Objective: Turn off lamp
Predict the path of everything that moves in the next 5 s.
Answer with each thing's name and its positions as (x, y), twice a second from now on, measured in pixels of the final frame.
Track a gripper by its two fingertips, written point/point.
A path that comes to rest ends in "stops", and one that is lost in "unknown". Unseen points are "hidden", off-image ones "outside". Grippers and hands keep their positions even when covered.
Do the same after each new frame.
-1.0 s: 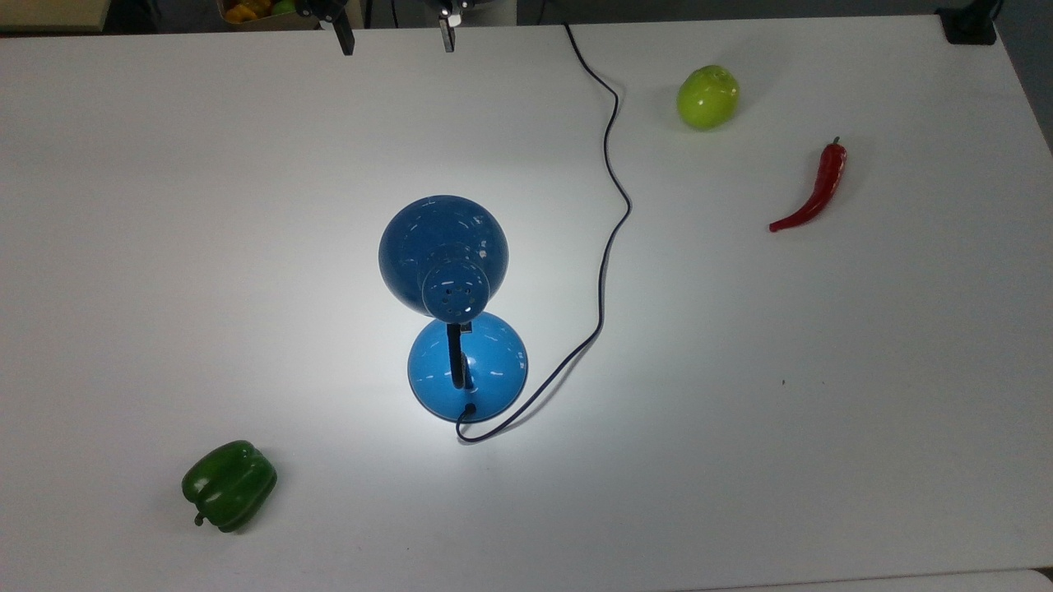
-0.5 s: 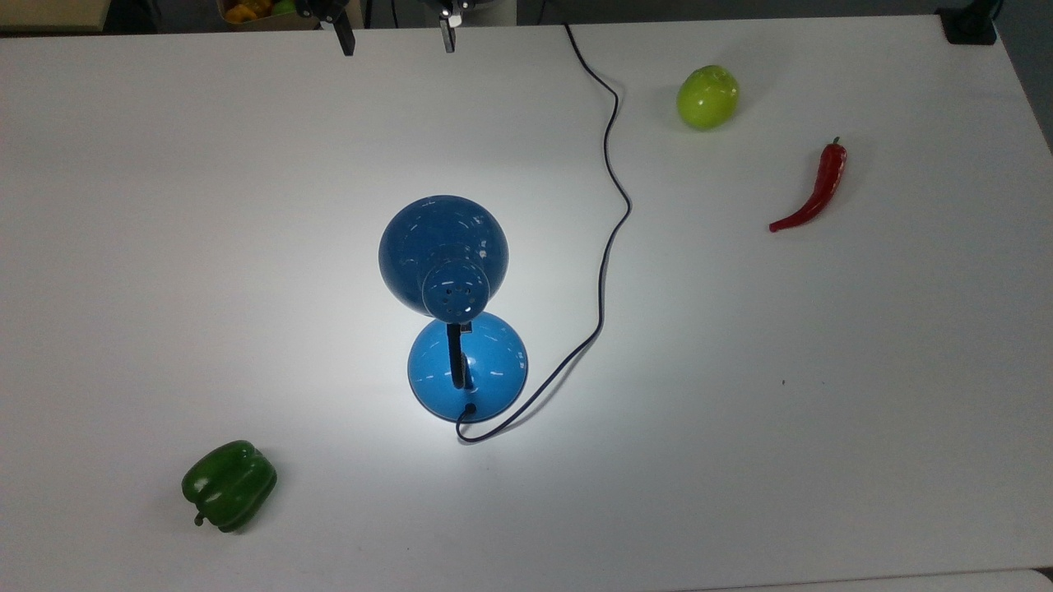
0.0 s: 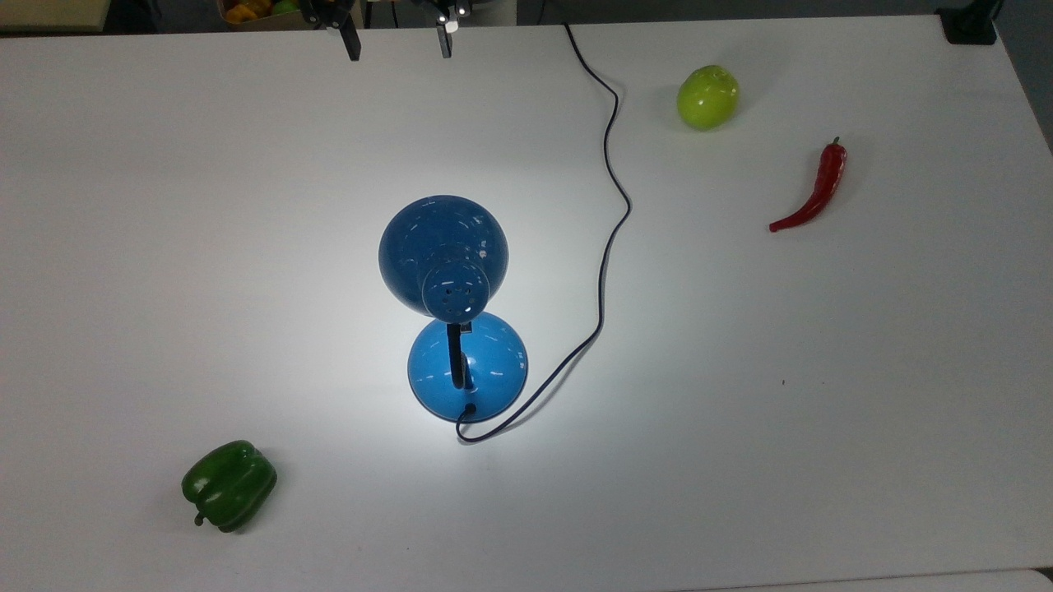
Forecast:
black two-finger robot gripper: (355, 59)/(446, 56) (386, 72)/(425, 69) (405, 77)/(415, 75) (413, 93)/(419, 91) (443, 151)/(450, 150) (463, 226)/(470, 226) (461, 275)/(468, 275) (460, 295)/(466, 295) (459, 306)/(466, 306) (459, 313)/(466, 313) (459, 317)/(466, 317)

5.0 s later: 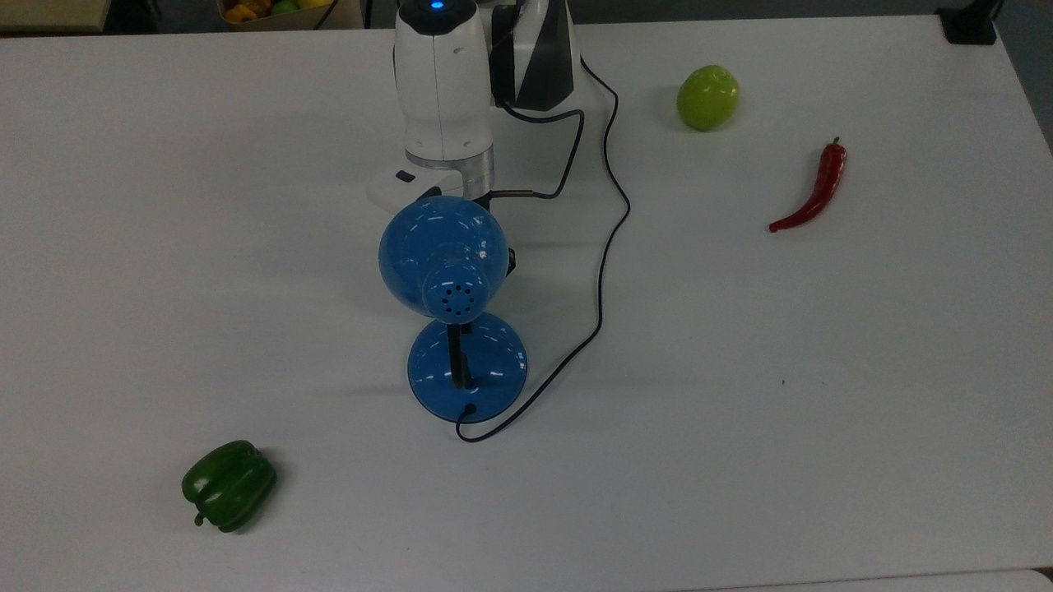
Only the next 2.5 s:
black two-finger robot gripper: (459, 317)/(466, 317) (459, 316)/(466, 316) (461, 300)/(468, 300) (466, 246)/(476, 246) (419, 154)/(482, 149) (387, 86)/(480, 83)

